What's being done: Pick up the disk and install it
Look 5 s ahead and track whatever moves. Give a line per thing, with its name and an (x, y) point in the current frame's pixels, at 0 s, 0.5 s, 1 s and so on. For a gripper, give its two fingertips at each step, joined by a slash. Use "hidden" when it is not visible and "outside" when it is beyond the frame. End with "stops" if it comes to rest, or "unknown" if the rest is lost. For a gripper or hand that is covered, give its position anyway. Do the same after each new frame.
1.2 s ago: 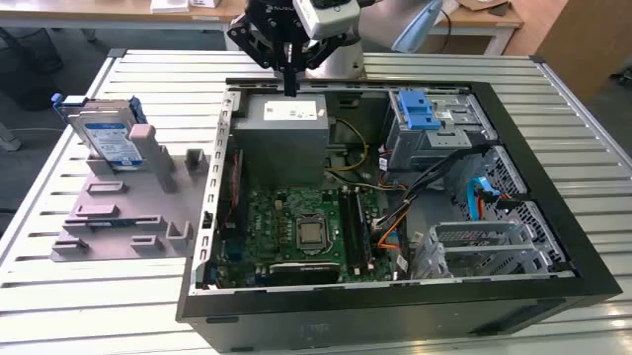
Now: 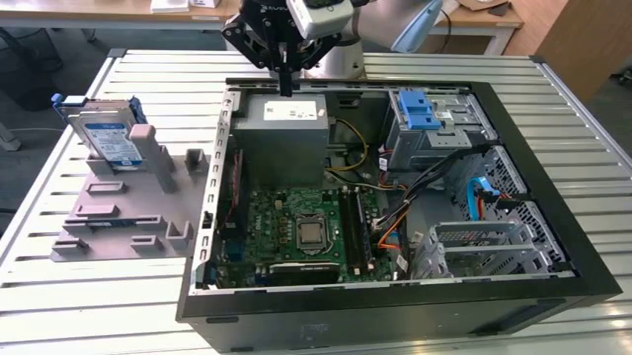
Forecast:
black two-finger robot gripper: (283, 96)/(289, 96) (281, 96)/(287, 96) (278, 96)/(284, 96) (275, 96)/(281, 96) (272, 96)/(278, 96) (268, 96)/(274, 96) (263, 96)/(269, 96) (259, 96)/(265, 96) (254, 96)/(260, 96) (248, 95)/(254, 95) (243, 95)/(249, 95)

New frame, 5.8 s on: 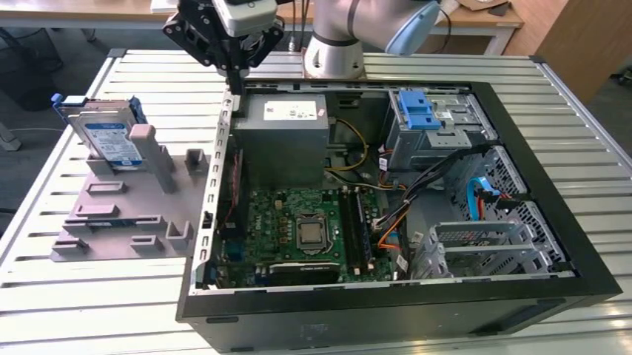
black two-finger robot gripper: (234, 95)/(240, 95) (229, 94)/(235, 94) (224, 94)/(230, 94) (219, 94)/(225, 94) (214, 94)/(220, 94) (209, 94)/(215, 94) (204, 94)/(210, 94) (199, 94)/(205, 94) (194, 94)/(199, 94) (188, 94)/(194, 94) (182, 94)/(188, 94)

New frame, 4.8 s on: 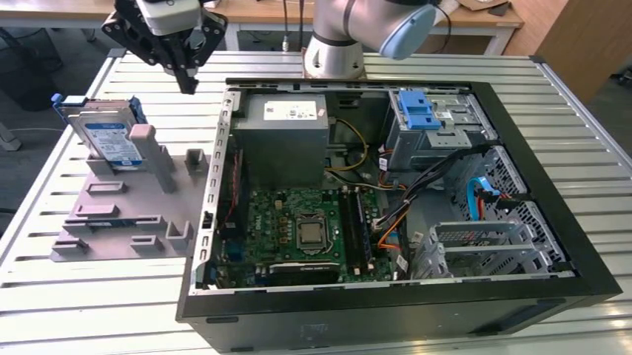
black two-finger robot gripper: (185, 94)/(191, 94) (179, 94)/(185, 94) (174, 93)/(180, 93) (169, 93)/(175, 93) (164, 93)/(170, 93) (161, 93)/(167, 93) (160, 93)/(166, 93) (156, 93)/(162, 93) (153, 92)/(159, 92) (149, 92)/(155, 92) (145, 91)/(151, 91)

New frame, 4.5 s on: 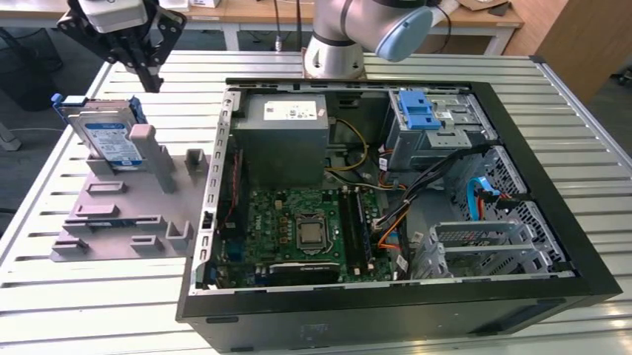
black two-finger robot gripper: (149, 92)/(155, 92) (145, 91)/(151, 91) (140, 91)/(146, 91) (136, 90)/(142, 90) (132, 90)/(138, 90) (130, 90)/(136, 90) (129, 90)/(135, 90) (127, 90)/(133, 90) (125, 90)/(131, 90) (121, 90)/(127, 90) (117, 90)/(122, 90)

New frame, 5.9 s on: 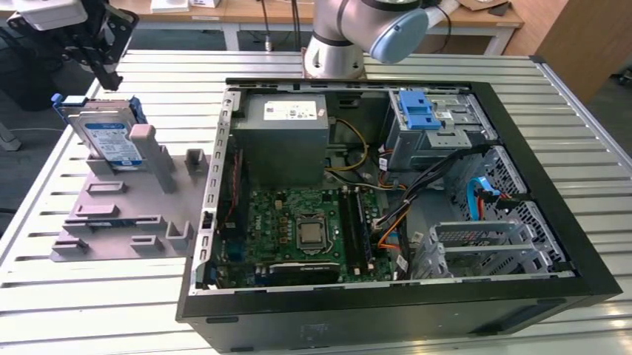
black two-finger robot gripper: (108, 90)/(114, 90) (100, 90)/(106, 90) (92, 89)/(98, 89) (84, 89)/(90, 89) (77, 89)/(83, 89) (70, 88)/(76, 88) (64, 88)/(70, 88) (58, 88)/(64, 88) stops

